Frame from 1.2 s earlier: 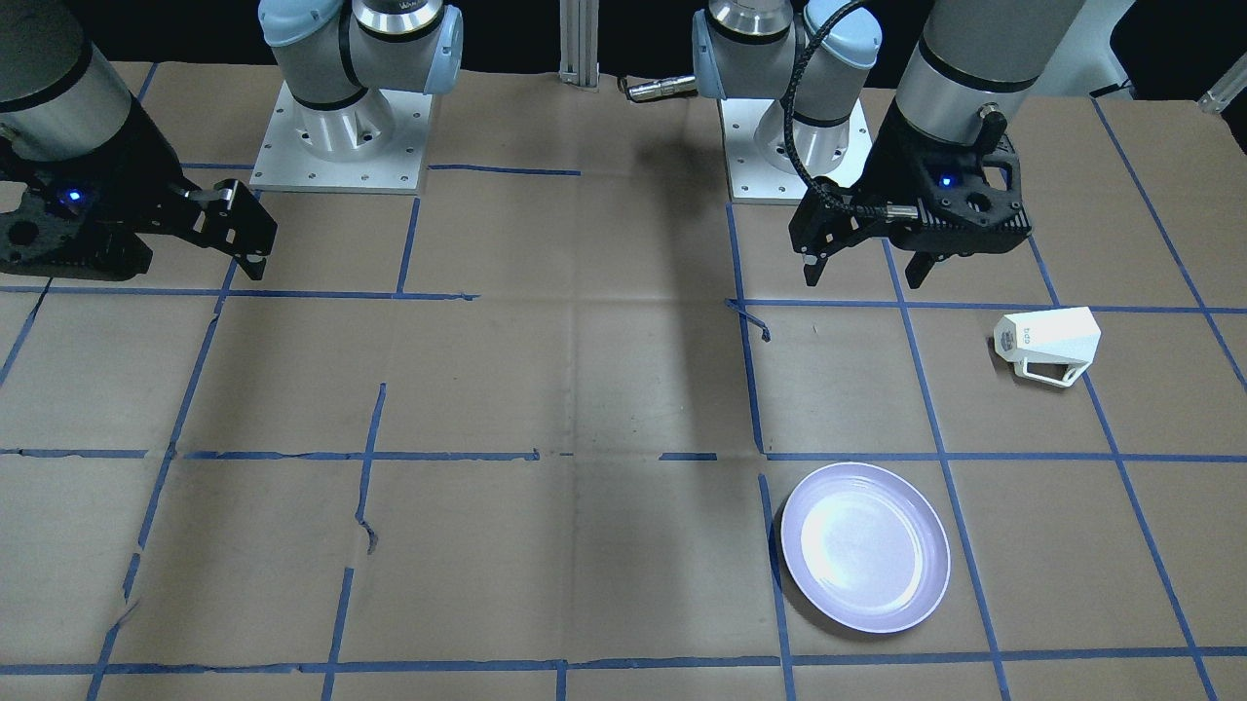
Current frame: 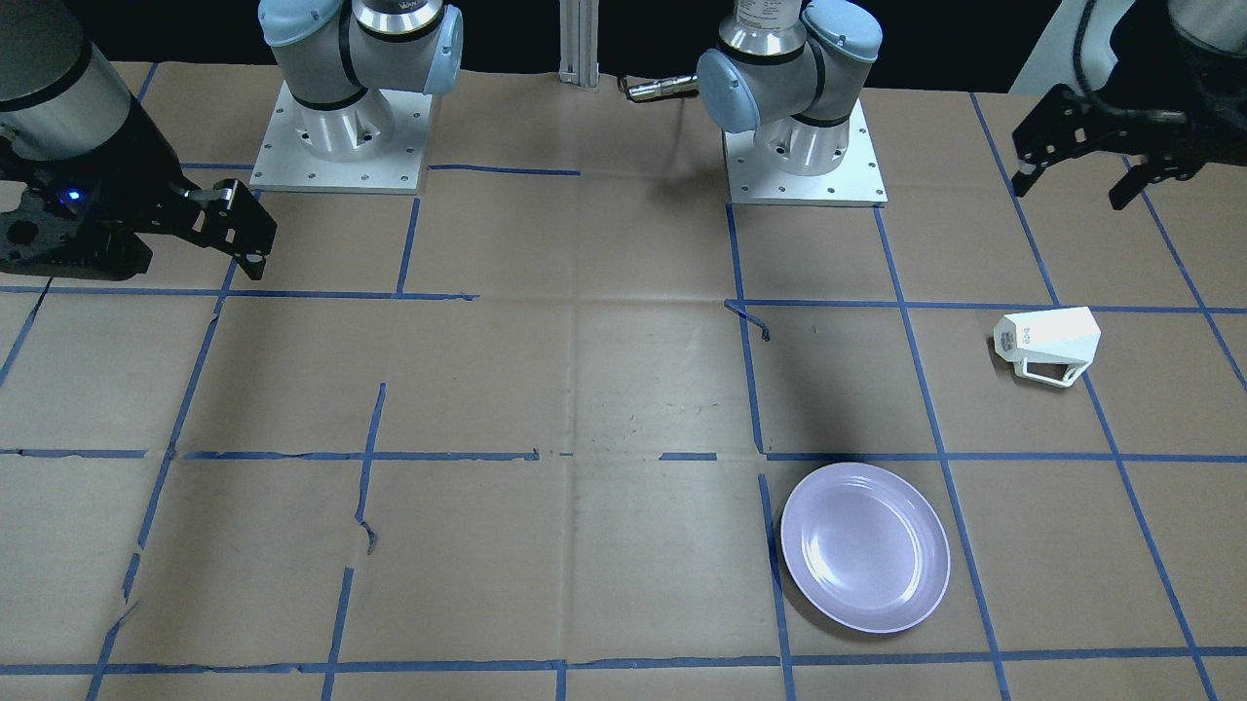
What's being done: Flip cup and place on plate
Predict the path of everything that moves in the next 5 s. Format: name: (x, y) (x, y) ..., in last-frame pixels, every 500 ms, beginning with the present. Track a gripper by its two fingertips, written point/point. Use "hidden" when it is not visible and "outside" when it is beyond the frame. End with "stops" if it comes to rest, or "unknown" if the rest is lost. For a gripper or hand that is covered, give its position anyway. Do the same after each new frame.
white faceted cup with handle: (1046, 341) (1046, 341) (1046, 341) (1046, 341) (1047, 341) (1049, 339) (1051, 338) (1045, 348) (1022, 384) (989, 428) (906, 501)
robot's left gripper: (1106, 206)/(1016, 194) (1208, 181)/(1130, 164) (1229, 196)/(1174, 183) (1188, 272)/(1156, 255) (1132, 322)/(1113, 301) (1092, 336)/(1081, 313) (1068, 331)/(1063, 318) (1072, 318)/(1071, 316) (1073, 327)/(1071, 324) (977, 410)/(972, 407) (883, 480)/(876, 478)

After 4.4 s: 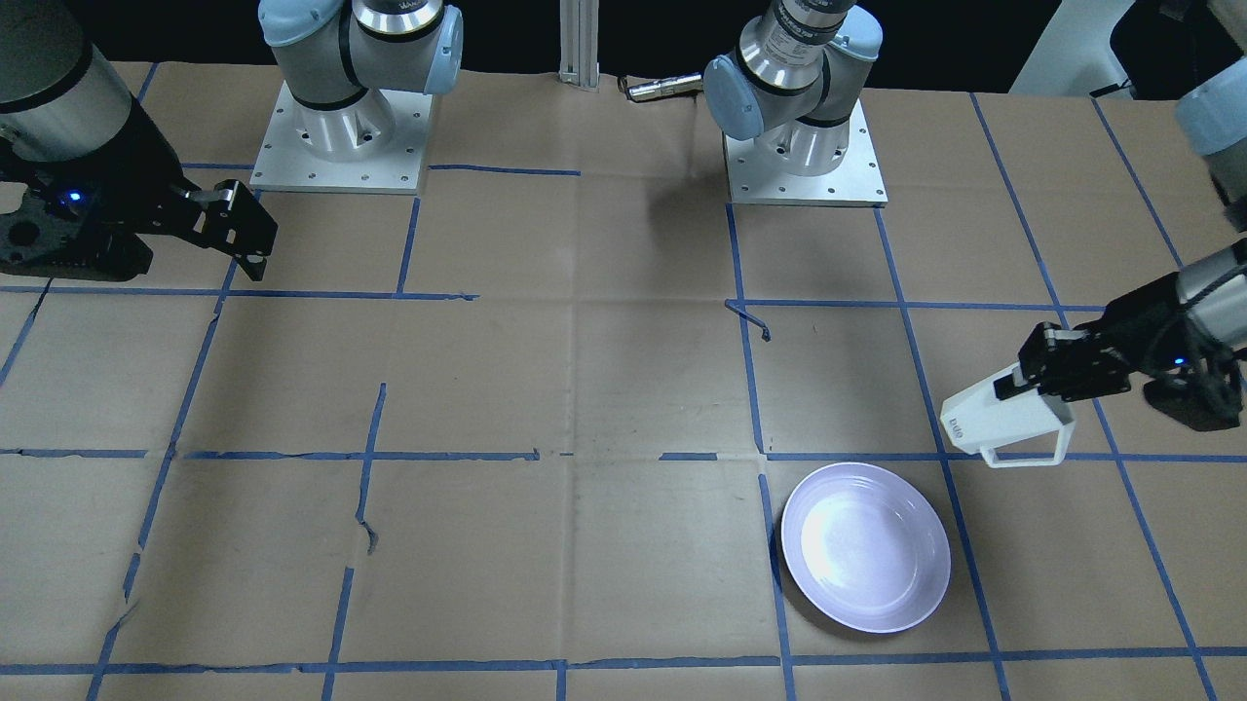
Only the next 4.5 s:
white faceted cup with handle: (1003, 415) (921, 488) (880, 519) stops
robot's left gripper: (1000, 393)/(996, 391) (892, 470)/(886, 468) (862, 498)/(855, 496) (860, 504)/(853, 502) (860, 507)/(837, 499) (890, 502)/(815, 479) (896, 419)/(807, 403) (896, 310)/(800, 303) (893, 279)/(798, 274) (896, 275)/(801, 271)

